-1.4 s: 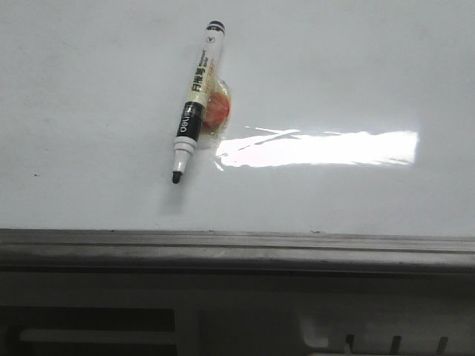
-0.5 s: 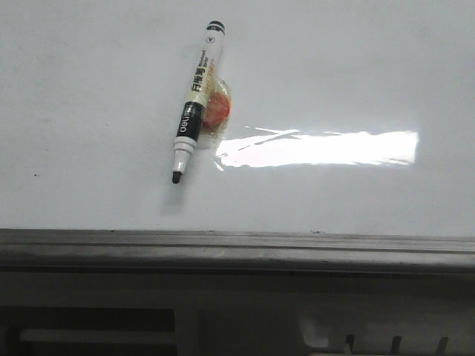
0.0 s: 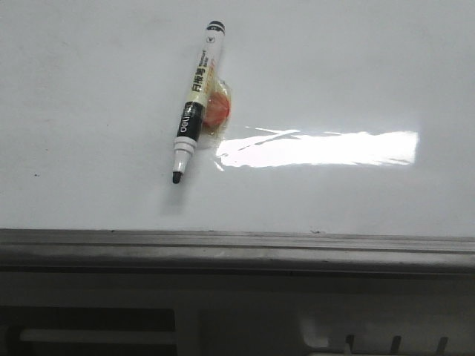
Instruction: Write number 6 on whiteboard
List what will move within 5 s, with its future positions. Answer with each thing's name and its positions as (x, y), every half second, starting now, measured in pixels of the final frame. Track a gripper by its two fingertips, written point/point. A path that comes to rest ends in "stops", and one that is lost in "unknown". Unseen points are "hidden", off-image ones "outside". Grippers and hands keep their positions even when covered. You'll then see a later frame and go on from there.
whiteboard marker with taped red magnet: (197, 102) (197, 102) (197, 102) (197, 102) (196, 102) (196, 102) (204, 106) (250, 126) (295, 146) (297, 132) (298, 122)
left gripper: outside outside outside (125, 78)/(74, 105) (144, 93)/(97, 117) (176, 117)/(135, 136) (201, 147)/(168, 156) (199, 198)/(186, 177) (196, 248)/(203, 199) (203, 234)/(209, 185) (209, 228)/(213, 177)
right gripper: outside outside outside outside outside outside outside outside outside (356, 154)/(397, 115) (241, 150)/(286, 100)

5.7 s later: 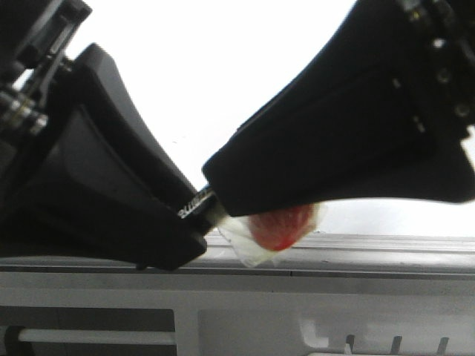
whiteboard marker with taped red magnet: (293, 148) (449, 167) (444, 1) (414, 14) (384, 26) (382, 42) (386, 59) (363, 66) (344, 78) (332, 88) (318, 88)
left gripper: (192, 254)/(197, 203) outside outside outside outside outside outside outside outside (193, 169)/(159, 74) (242, 175)/(204, 99)
right gripper: (217, 187)/(245, 148) (445, 159)/(433, 125) outside outside (373, 24)/(369, 10) (374, 38)/(374, 25) (376, 56)/(381, 43) (351, 63)/(357, 50) (326, 78)/(338, 64) (307, 93)/(327, 78) outside

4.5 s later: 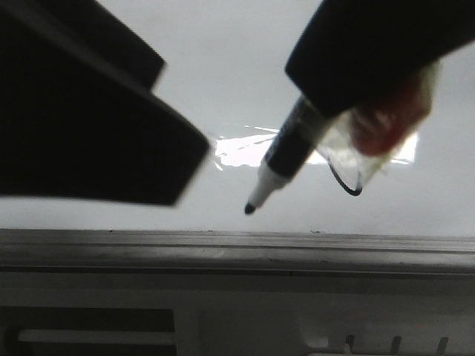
whiteboard marker with taped red magnet: (332, 88) (318, 88) (304, 88) (286, 92) (251, 112) (216, 133) (208, 131) (207, 123) (206, 115) (211, 120) (217, 126)
left gripper: (193, 169)/(159, 74) (242, 175)/(204, 99) (291, 182)/(249, 124) (323, 188)/(280, 150) (287, 194)/(249, 177) (251, 199)/(218, 204) (243, 192)/(211, 202) (242, 181)/(210, 194) (240, 171)/(209, 185) (267, 154)/(207, 181) (301, 133)/(205, 175)

